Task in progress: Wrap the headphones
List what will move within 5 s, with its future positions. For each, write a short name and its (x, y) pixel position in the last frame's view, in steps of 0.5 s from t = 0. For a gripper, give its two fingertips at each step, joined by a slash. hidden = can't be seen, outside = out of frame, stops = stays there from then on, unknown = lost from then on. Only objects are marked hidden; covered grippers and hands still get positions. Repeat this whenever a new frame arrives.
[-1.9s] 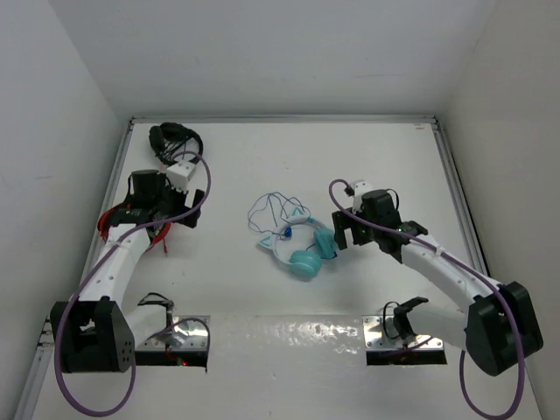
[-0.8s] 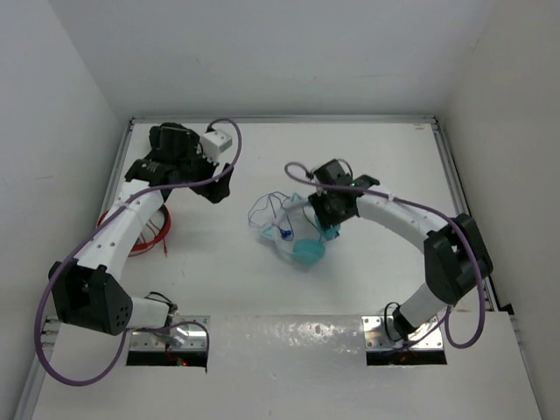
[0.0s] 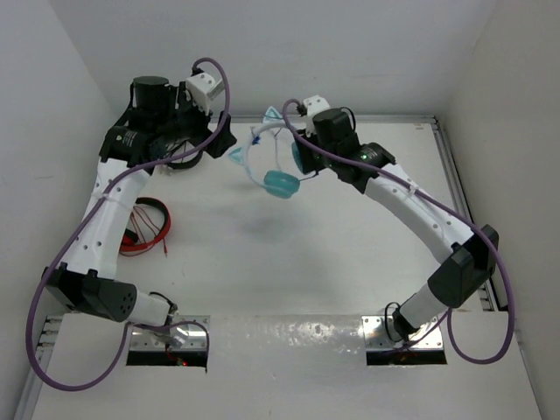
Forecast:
teal cat-ear headphones with blue cable: (275, 157) (266, 158) (268, 158) (268, 171) (269, 172) (276, 163) (284, 162) (285, 157) (283, 149) (278, 142) (270, 136)
robot's left gripper: (215, 121)/(237, 141) (223, 146)/(243, 160) (225, 130)/(244, 146) (202, 128)/(206, 131) (229, 179)/(231, 206) (238, 177)/(239, 178) (202, 152)/(204, 155) (216, 154)/(217, 157) (212, 155)/(220, 168) (250, 170)/(255, 186) (256, 176)/(261, 192)
robot's right gripper: (303, 156)/(316, 151) (291, 157)/(303, 152) (295, 157)/(307, 151) (294, 164)/(305, 156) (293, 166)/(303, 156) (294, 154)/(305, 145) (313, 157)/(324, 149) (306, 170)/(317, 164) (309, 144)/(320, 141) (303, 142)/(315, 139) (294, 139)/(307, 136)

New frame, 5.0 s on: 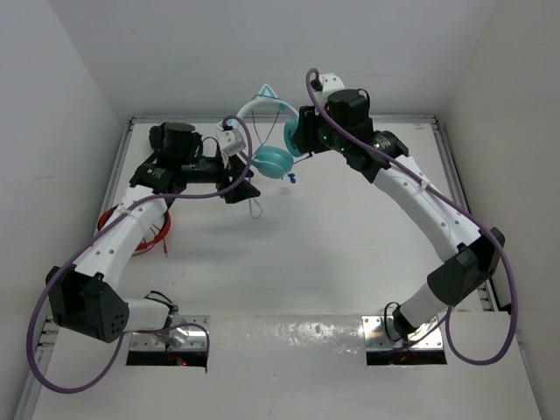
teal cat-ear headphones with blue cable: (270, 136) (270, 140) (280, 133) (276, 134) (273, 134) (270, 144) (259, 142) (304, 118) (360, 147) (347, 173) (303, 162)
robot's left gripper: (256, 178)/(261, 193) (256, 179)/(257, 180) (250, 177)/(258, 201) (253, 165)/(269, 184) (257, 169)/(257, 169) (258, 166)/(258, 166) (277, 180)/(277, 180) (252, 194)/(252, 194) (204, 143)/(204, 143) (210, 145)/(210, 145) (225, 133)/(241, 159)
robot's right gripper: (294, 138)/(307, 135) (294, 142)/(307, 140) (305, 138)/(319, 137) (300, 141)/(313, 142) (294, 142)/(308, 143) (295, 146)/(308, 147) (276, 158)/(288, 159) (326, 126)/(338, 131) (379, 153)/(390, 158) (372, 176)/(384, 179) (329, 154)/(339, 148)

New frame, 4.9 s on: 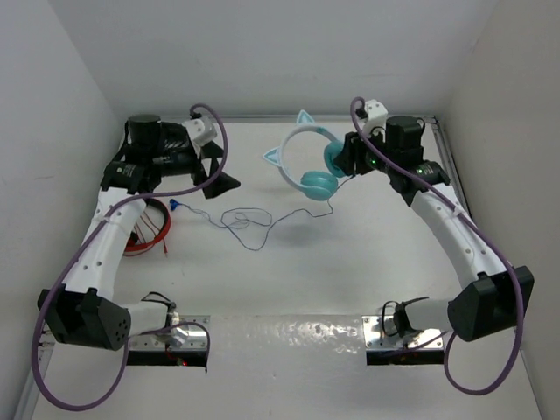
teal cat-ear headphones with blue cable: (312, 161) (277, 164) (262, 168) (234, 125) (226, 99) (234, 114) (254, 170) (271, 200) (266, 180) (268, 179) (271, 184)
robot's left gripper: (229, 156)/(240, 182) (244, 126)/(262, 150) (239, 148)/(247, 154) (202, 122)/(204, 122) (202, 93)/(203, 93) (213, 95)/(214, 95) (259, 176)/(259, 177) (264, 184)/(264, 185) (233, 159)/(234, 160) (254, 163)/(256, 164) (250, 150)/(251, 151)
robot's right gripper: (337, 159)/(348, 154) (302, 155)/(312, 146) (292, 160)/(301, 151) (327, 98)/(352, 83) (275, 186)/(293, 172) (265, 151)/(265, 151) (304, 132)/(304, 132) (311, 148)/(311, 148) (336, 172)/(336, 172) (287, 144)/(287, 144) (323, 128)/(323, 128)

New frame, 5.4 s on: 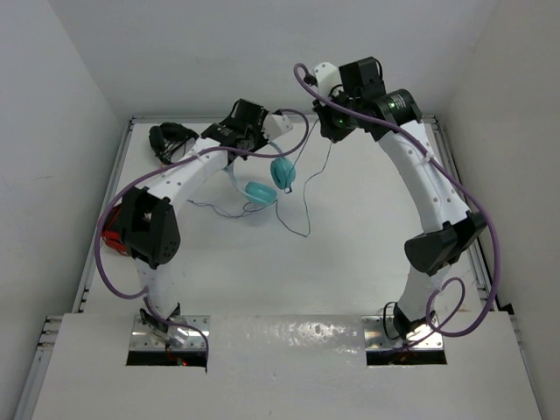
teal cat-ear headphones with blue cable: (261, 174) (290, 186) (295, 157) (290, 113) (283, 108) (282, 107) (274, 98) (267, 134) (260, 171) (280, 153) (265, 111)
robot's left gripper: (248, 144)/(249, 145) (282, 161)/(283, 162) (293, 146)/(293, 147) (263, 83)/(264, 84) (253, 80)/(255, 81) (251, 83)/(252, 84) (235, 87)/(237, 87) (210, 85)/(211, 85) (242, 149)/(243, 150) (262, 128)/(263, 129) (238, 113)/(239, 112)
robot's right gripper: (322, 133)/(322, 133) (317, 111)/(317, 111) (316, 128)/(317, 127) (271, 161)/(288, 154) (296, 193)/(313, 190) (305, 211)/(324, 205) (302, 215)/(302, 215) (268, 219)/(268, 219) (327, 162)/(327, 162) (336, 135)/(336, 135) (306, 184)/(306, 184)

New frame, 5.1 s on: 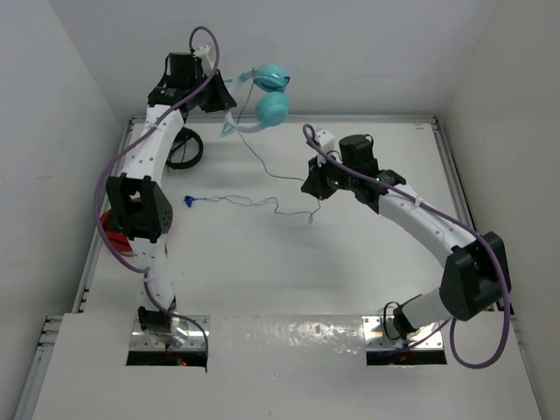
teal cat-ear headphones with blue cable: (261, 99) (275, 122) (282, 165) (268, 174) (273, 153) (285, 113) (277, 83) (266, 64) (225, 59) (237, 115) (260, 152)
robot's left gripper: (236, 104)/(237, 104) (245, 109)/(246, 109) (259, 145)/(260, 145) (254, 154)/(255, 156) (266, 126)/(267, 127) (271, 92)/(272, 93) (253, 67)/(254, 67) (249, 58)/(251, 59) (193, 62)/(194, 62) (201, 112)/(202, 113) (247, 124)/(247, 125)
robot's right gripper: (300, 189)/(300, 189) (256, 162)/(256, 162) (301, 128)/(301, 128) (334, 120)/(334, 120) (325, 108)/(325, 108) (278, 145)/(283, 144) (267, 143)/(276, 142) (261, 163)/(263, 163) (234, 210)/(234, 210) (246, 162)/(246, 162) (315, 107)/(315, 107)

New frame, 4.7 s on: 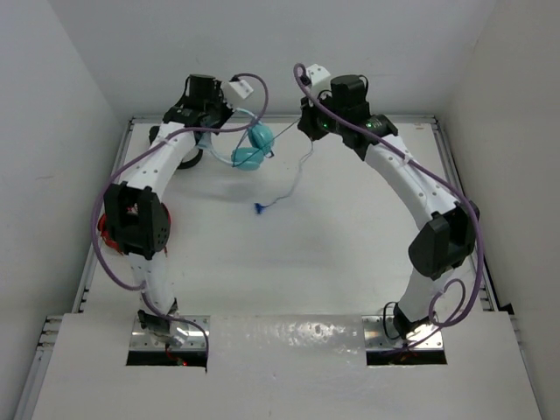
teal cat-ear headphones with blue cable: (242, 143) (275, 158) (284, 132) (292, 124) (289, 113) (242, 72) (226, 91) (245, 150) (270, 148) (277, 142) (275, 138)
robot's left gripper: (220, 117)/(222, 119) (263, 130)/(264, 132) (271, 107)/(272, 109) (273, 103)/(274, 104) (266, 95)/(267, 96) (211, 67)/(212, 67) (190, 89)/(192, 89) (220, 130)/(221, 131) (261, 129)/(262, 130) (261, 122)/(262, 123) (259, 121)/(261, 122)
robot's right gripper: (298, 125)/(298, 125) (315, 107)/(315, 107) (295, 130)/(298, 129) (279, 152)/(290, 148) (283, 179)/(288, 177) (266, 205)/(266, 205) (235, 213)/(235, 213) (278, 135)/(278, 135) (322, 103)/(322, 103) (306, 138)/(307, 137) (297, 141)/(302, 139)

